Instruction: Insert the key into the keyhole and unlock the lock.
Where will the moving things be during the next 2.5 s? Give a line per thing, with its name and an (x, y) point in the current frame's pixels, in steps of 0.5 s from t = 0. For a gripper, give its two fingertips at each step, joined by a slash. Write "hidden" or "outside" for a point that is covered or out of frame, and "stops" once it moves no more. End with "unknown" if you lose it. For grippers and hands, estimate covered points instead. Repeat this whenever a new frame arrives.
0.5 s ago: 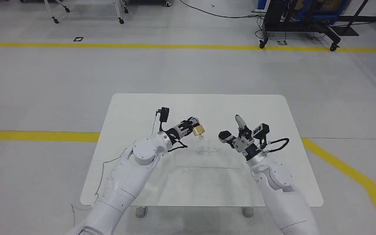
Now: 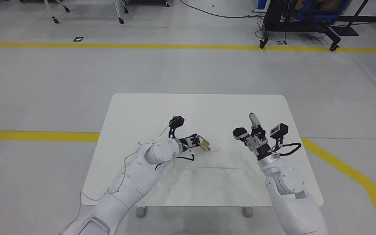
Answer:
robot's left gripper: (202, 138)/(202, 138) (194, 142)/(206, 139) (189, 135)/(210, 129) (178, 115)/(201, 115) (176, 115)/(198, 113) (158, 106)/(181, 103)
robot's right gripper: (252, 113)/(236, 130) (252, 113)/(236, 130) (252, 113)/(236, 130) (252, 113)/(236, 130) (252, 113)/(236, 130) (290, 106)/(270, 114)

